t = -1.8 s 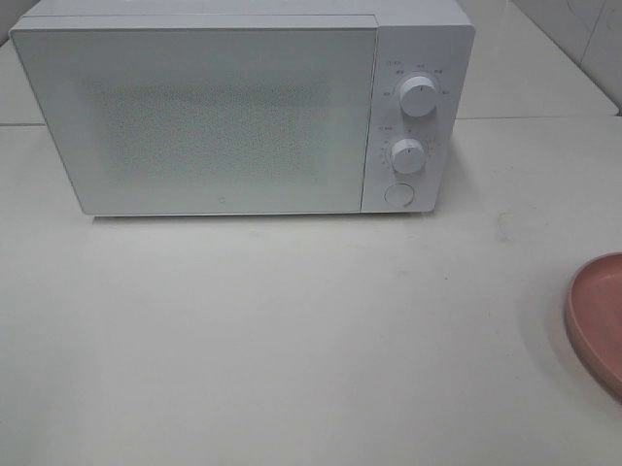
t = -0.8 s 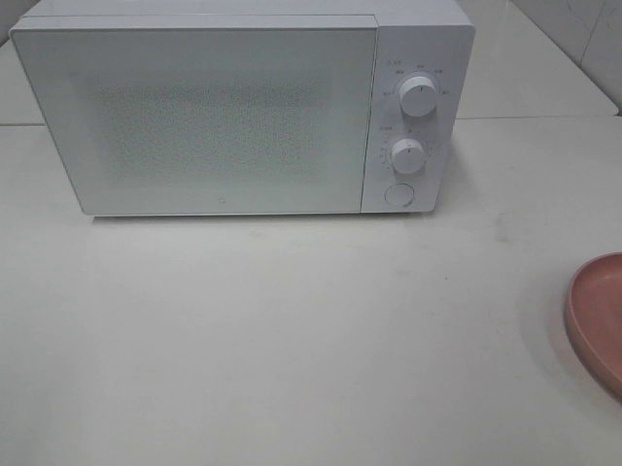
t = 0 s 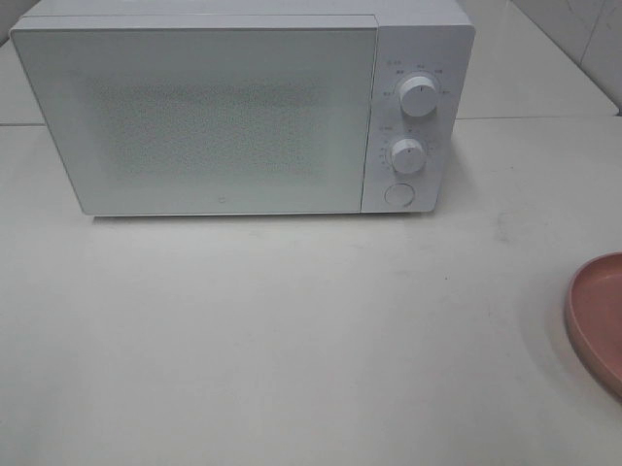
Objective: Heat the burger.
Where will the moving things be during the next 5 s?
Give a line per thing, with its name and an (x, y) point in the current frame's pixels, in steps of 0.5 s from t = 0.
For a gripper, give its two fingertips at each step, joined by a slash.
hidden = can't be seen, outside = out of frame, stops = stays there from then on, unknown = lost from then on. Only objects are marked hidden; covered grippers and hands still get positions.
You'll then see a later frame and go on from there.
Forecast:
black robot gripper: outside outside outside (586, 155)/(601, 156) (521, 173)/(535, 174) (456, 192)/(468, 192) (392, 210)/(402, 210) (391, 202)/(401, 203) (408, 218)/(414, 224) (412, 226)/(415, 234) (399, 209)/(400, 216)

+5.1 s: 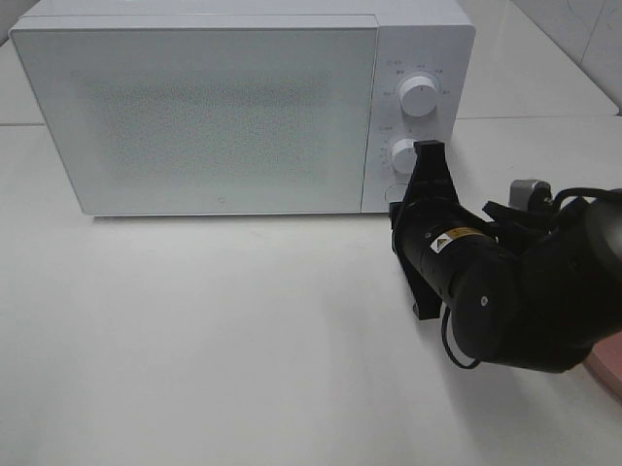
white microwave door: (206, 120) (206, 120) (206, 120) (206, 120) (206, 120) (182, 165) (139, 199) (133, 202) stops
black robot gripper: (396, 205)/(397, 212) (399, 199)/(400, 205) (398, 193)/(398, 200) (395, 191)/(396, 198) (394, 189)/(395, 196) (394, 188)/(395, 195) (393, 191)/(394, 198) (388, 203)/(390, 210) (383, 237)/(388, 243) (380, 305)/(390, 306) (445, 325)/(457, 322)

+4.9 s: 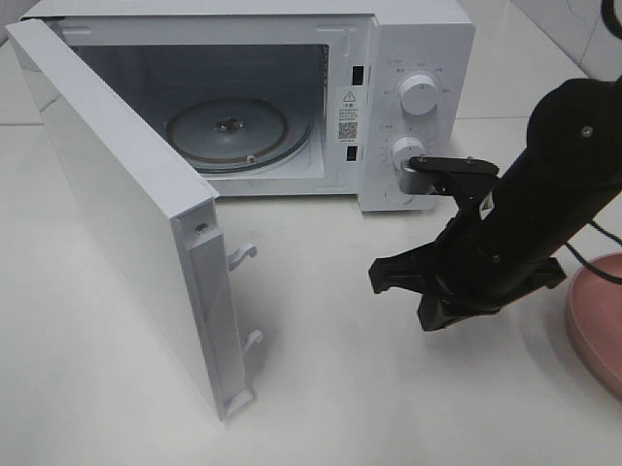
black robot gripper: (426, 327)/(435, 325) (522, 316)/(542, 311) (545, 317)/(609, 301) (549, 327)/(620, 308) (540, 338)/(620, 319) (532, 349)/(615, 330) (549, 353)/(598, 341) (587, 353)/(603, 343) (599, 355)/(609, 345) (610, 356)/(616, 347) (620, 357)/(620, 349)

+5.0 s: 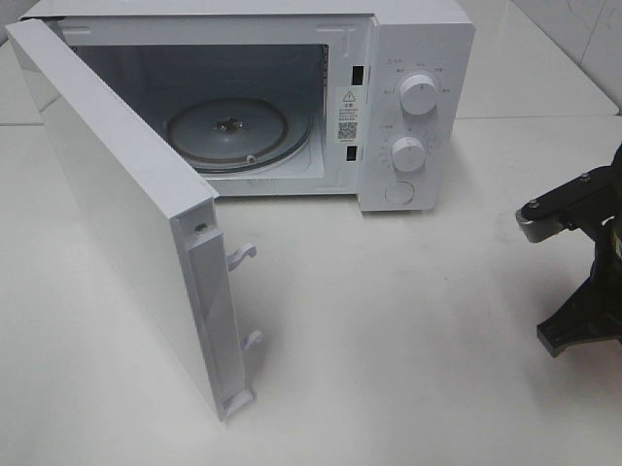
pink plate: hidden hidden hidden (567, 262) (513, 252) (482, 252) (452, 253) (424, 253) (405, 258) (390, 255) (374, 245)
burger: hidden hidden hidden (570, 207) (503, 200) (461, 198) (421, 199) (386, 201) (371, 206) (357, 203) (342, 194)
black robot gripper: (620, 357)/(620, 349) (615, 346)/(618, 336) (609, 335)/(614, 324) (587, 321)/(593, 310) (552, 308)/(557, 296) (532, 302)/(537, 290) (514, 298)/(519, 286) (498, 294)/(502, 282) (491, 292)/(495, 280) (482, 280)/(486, 269) (463, 269)/(467, 257)

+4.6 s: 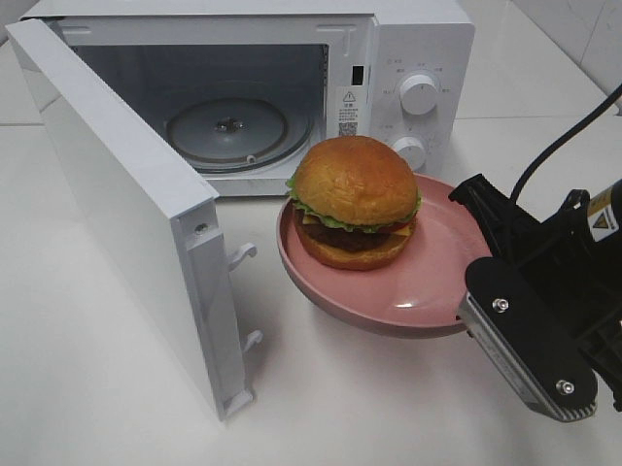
pink plate: (388, 253) (370, 242) (353, 231) (335, 220) (310, 209) (290, 197) (269, 187) (251, 180) (236, 160) (239, 150) (242, 138)
burger: (355, 202) (339, 192) (323, 182) (307, 173) (284, 167) (265, 163) (247, 154) (228, 152) (211, 132) (215, 119) (220, 105)
black robot gripper: (480, 278)/(484, 266) (459, 266)/(463, 255) (437, 255)/(441, 244) (416, 244)/(420, 233) (384, 229)/(388, 219) (357, 215)/(361, 205) (332, 202)/(336, 192) (308, 193)/(312, 183) (284, 176)/(287, 167) (277, 168)/(280, 160) (270, 160)/(273, 151)

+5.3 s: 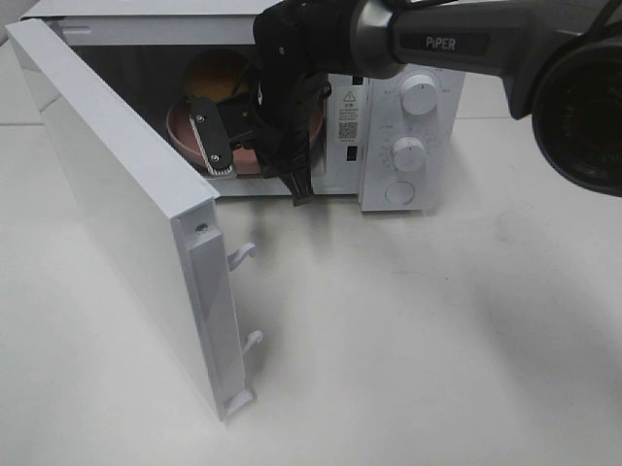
black robot gripper: (265, 154)/(268, 146) (264, 159)/(265, 140) (269, 164)/(269, 134) (285, 173)/(282, 130) (301, 181)/(295, 126) (324, 186)/(322, 117) (360, 202)/(373, 129) outside outside outside outside

